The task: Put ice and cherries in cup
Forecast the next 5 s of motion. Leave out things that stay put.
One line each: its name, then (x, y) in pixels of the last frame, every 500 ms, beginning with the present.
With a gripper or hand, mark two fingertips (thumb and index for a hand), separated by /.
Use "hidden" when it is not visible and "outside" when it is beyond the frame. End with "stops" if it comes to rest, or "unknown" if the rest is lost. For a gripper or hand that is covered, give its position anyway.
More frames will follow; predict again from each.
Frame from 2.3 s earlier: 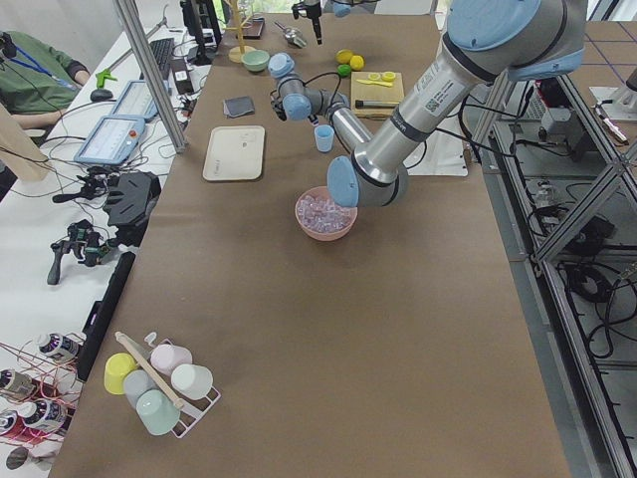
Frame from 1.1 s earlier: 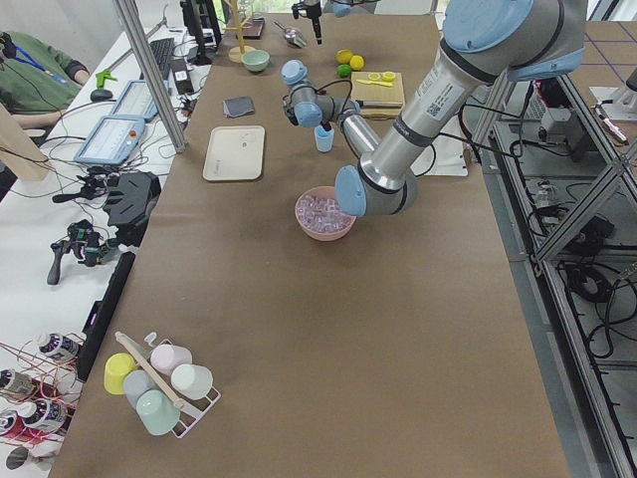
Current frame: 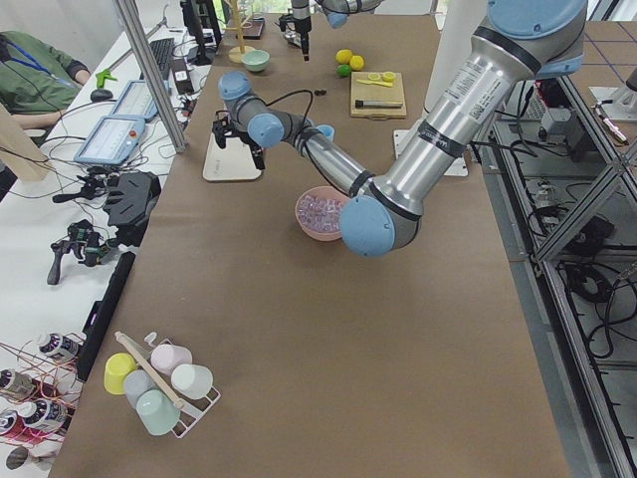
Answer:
dark cherries: (320, 93) (320, 93) (320, 93) (320, 93) (320, 93) (320, 93) (320, 92) (320, 91) (321, 97) (324, 109) (327, 120)
robot's left gripper: (264, 167)/(260, 146) (227, 229)/(237, 205) (223, 306)/(243, 280) (227, 329)/(249, 302) stops
robot's right gripper: (309, 59)/(308, 49) (308, 74)/(308, 64) (311, 82)/(311, 70) (316, 91)/(316, 79) (319, 93)/(319, 82) (322, 95)/(322, 85) (324, 96)/(324, 88) (325, 93)/(325, 91) (320, 92)/(320, 90) (324, 108)/(325, 107) (333, 122)/(333, 121)

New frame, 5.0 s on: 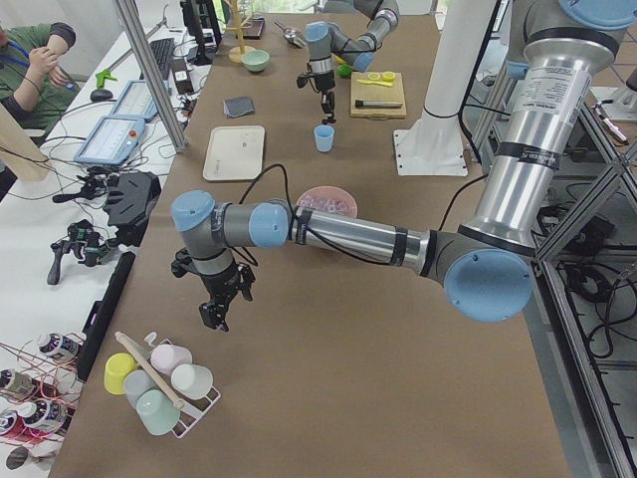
hand on the left: (50, 51)/(57, 56) (49, 51)/(56, 56) (49, 52)/(56, 57) (49, 52)/(56, 57) (49, 51)/(56, 57) (50, 51)/(57, 57) (51, 51)/(58, 57) (51, 51)/(58, 57) (51, 52)/(59, 58) (56, 55)/(63, 61) (64, 60)/(70, 65)
robot's left gripper: (226, 330)/(249, 302) (227, 331)/(249, 304) (227, 332)/(250, 304) (227, 331)/(249, 304) (225, 331)/(246, 303) (221, 327)/(242, 299) (221, 334)/(240, 303) (223, 353)/(237, 318) (217, 365)/(229, 327) (210, 361)/(223, 323) (209, 358)/(222, 320)
robot's right gripper: (333, 122)/(333, 121) (334, 129)/(334, 127) (333, 131)/(335, 126) (324, 128)/(329, 120) (299, 97)/(302, 90) (286, 51)/(287, 44) (290, 21)/(288, 11) (297, 3)/outside stops

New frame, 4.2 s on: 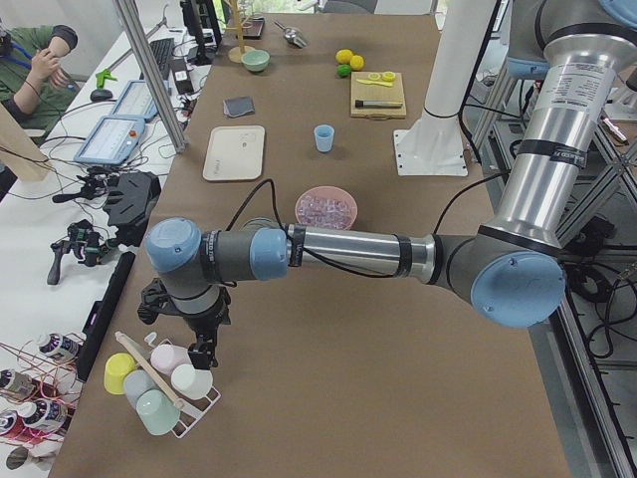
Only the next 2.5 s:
hand on the left: (51, 52)/(59, 58) (59, 57)/(65, 62) (66, 61)/(72, 66) (77, 67)/(83, 71) (88, 72)/(96, 76) (95, 76)/(104, 79)
hand on the right: (54, 81)/(63, 86) (60, 78)/(67, 86) (66, 76)/(72, 86) (74, 77)/(81, 86) (82, 79)/(91, 84) (88, 80)/(97, 84)
robot's left gripper: (214, 364)/(226, 326) (208, 359)/(222, 321) (211, 358)/(223, 319) (223, 365)/(234, 325) (243, 370)/(251, 329) (264, 376)/(269, 336)

